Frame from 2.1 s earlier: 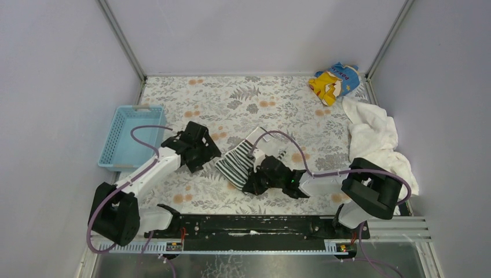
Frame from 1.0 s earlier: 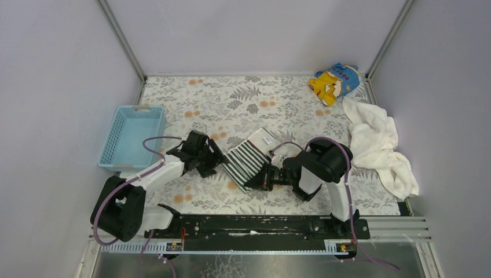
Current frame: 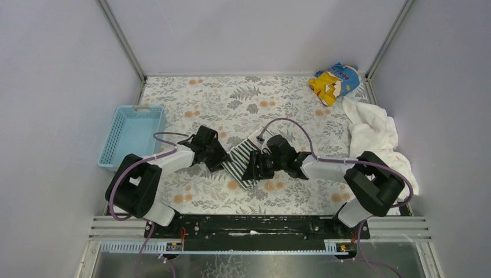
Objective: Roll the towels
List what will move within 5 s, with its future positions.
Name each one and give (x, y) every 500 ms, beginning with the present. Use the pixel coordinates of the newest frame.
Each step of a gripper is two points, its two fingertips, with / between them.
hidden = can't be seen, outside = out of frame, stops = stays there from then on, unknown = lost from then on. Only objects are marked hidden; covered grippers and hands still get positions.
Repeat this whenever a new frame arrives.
robot's left gripper: (223, 167)/(230, 160) (223, 166)/(230, 160) (223, 166)/(230, 160) (222, 166)/(231, 160) (210, 174)/(221, 165) (205, 169)/(221, 156) (212, 172)/(226, 159) (218, 173)/(231, 162) (221, 170)/(231, 162) stops
robot's right gripper: (242, 179)/(252, 178) (237, 182)/(250, 172) (236, 187)/(245, 174) (243, 185)/(247, 179) (235, 191)/(238, 187) (239, 188)/(241, 187) (241, 185)/(243, 185) (241, 184)/(242, 186) (241, 182)/(244, 183) (243, 177)/(255, 174) (236, 185)/(249, 173)

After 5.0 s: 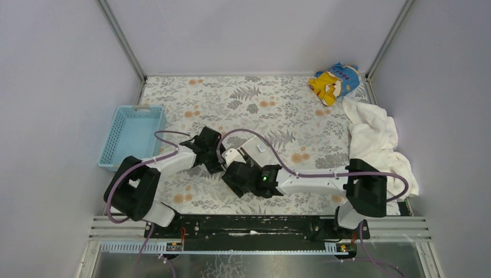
robot's left gripper: (222, 169)/(232, 161) (223, 169)/(232, 161) (219, 171)/(229, 164) (207, 174)/(222, 161) (210, 171)/(227, 157) (216, 173)/(231, 160) (220, 173)/(232, 162) stops
robot's right gripper: (237, 185)/(249, 173) (239, 191)/(246, 180) (241, 190)/(244, 185) (239, 190)/(242, 187) (242, 187)/(244, 187) (242, 186)/(243, 187) (242, 186)/(244, 187) (241, 187)/(253, 184) (234, 186)/(249, 173) (238, 191)/(249, 177) (241, 189)/(247, 181)

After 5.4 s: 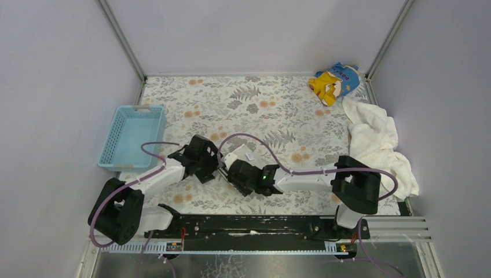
robot's left gripper: (214, 176)/(228, 163) (207, 173)/(222, 157) (210, 178)/(224, 164) (214, 175)/(227, 163) (215, 174)/(227, 161) (216, 173)/(228, 160) (216, 172)/(229, 160) (211, 171)/(226, 157) (203, 169)/(217, 153) (218, 178)/(233, 164) (224, 180)/(237, 166)
robot's right gripper: (239, 188)/(242, 184) (235, 188)/(238, 185) (236, 187)/(237, 186) (236, 185)/(239, 185) (236, 186)/(250, 177) (233, 187)/(247, 170) (239, 189)/(247, 175) (241, 186)/(245, 181) (236, 185)/(240, 182) stops

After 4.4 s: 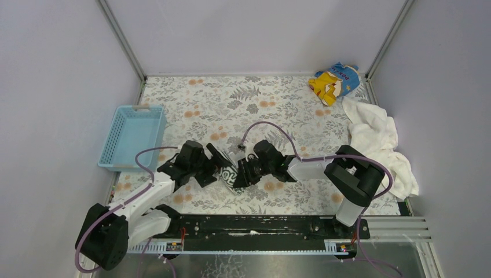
green and white striped towel: (231, 170) (232, 172) (232, 174) (234, 174) (236, 174) (238, 172) (239, 170) (241, 168) (232, 165) (181, 126) (152, 128)
robot's left gripper: (217, 178)/(231, 164) (223, 180)/(237, 166) (225, 179)/(238, 166) (228, 177)/(240, 165) (232, 176)/(243, 165) (230, 177)/(242, 165) (236, 174)/(245, 165) (236, 170)/(243, 164) (226, 165)/(233, 159) (174, 124)/(179, 116) (140, 131)/(143, 122)
robot's right gripper: (234, 186)/(238, 184) (235, 185)/(238, 184) (238, 184)/(240, 184) (239, 183)/(241, 184) (241, 182)/(243, 184) (243, 181)/(245, 184) (244, 181)/(245, 183) (245, 175)/(253, 178) (259, 171)/(272, 169) (266, 162)/(283, 155) (268, 163)/(285, 155)

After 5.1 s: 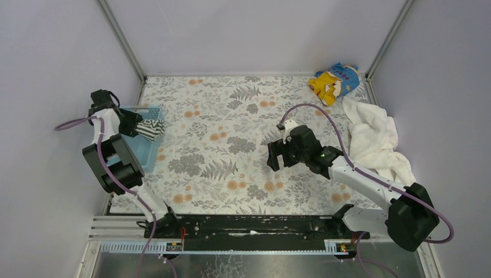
green and white striped towel: (147, 129) (139, 128) (143, 132) (154, 143) (157, 151) (156, 153) (156, 151) (156, 153) (155, 155) (153, 155) (151, 155)
light blue plastic basket: (133, 137) (133, 137) (137, 138) (146, 139) (151, 139) (152, 139) (152, 139) (151, 140) (149, 142) stops
robot's left gripper: (137, 132)/(140, 123) (131, 128)/(134, 120) (131, 138)/(134, 130) (150, 141)/(153, 133) (151, 159)/(153, 150) (151, 162)/(153, 150) (153, 156)/(154, 147) (154, 158)/(155, 149) (150, 164)/(152, 147) (147, 164)/(150, 144) (143, 161)/(146, 140)

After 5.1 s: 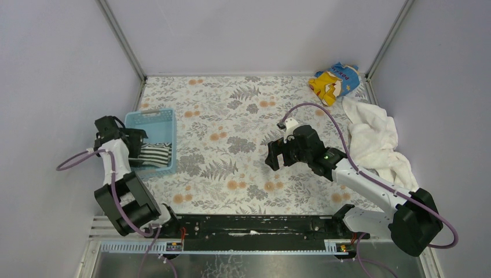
green and white striped towel: (150, 155) (150, 155) (150, 160) (150, 163) (150, 165) (149, 165) (145, 168) stops
white towel: (378, 146) (378, 146) (378, 146) (378, 146) (378, 146) (378, 146) (378, 146) (370, 146) (347, 144) (274, 143) (262, 142)
robot's left gripper: (142, 159)/(145, 138) (149, 139)/(153, 119) (149, 151)/(151, 132) (145, 158)/(145, 137) (148, 144)/(157, 123) (173, 130)/(194, 118) (177, 133)/(201, 129) (180, 135)/(204, 132) (180, 136)/(204, 132) (181, 136)/(205, 132) (194, 134)/(217, 132)
robot's right gripper: (266, 161)/(283, 152) (266, 161)/(283, 152) (267, 161)/(283, 152) (268, 161)/(285, 152) (281, 147)/(302, 141) (317, 136)/(340, 138) (343, 140)/(362, 143) (357, 145)/(360, 146) (312, 138)/(312, 138) (226, 130)/(233, 129) (252, 140)/(267, 134)

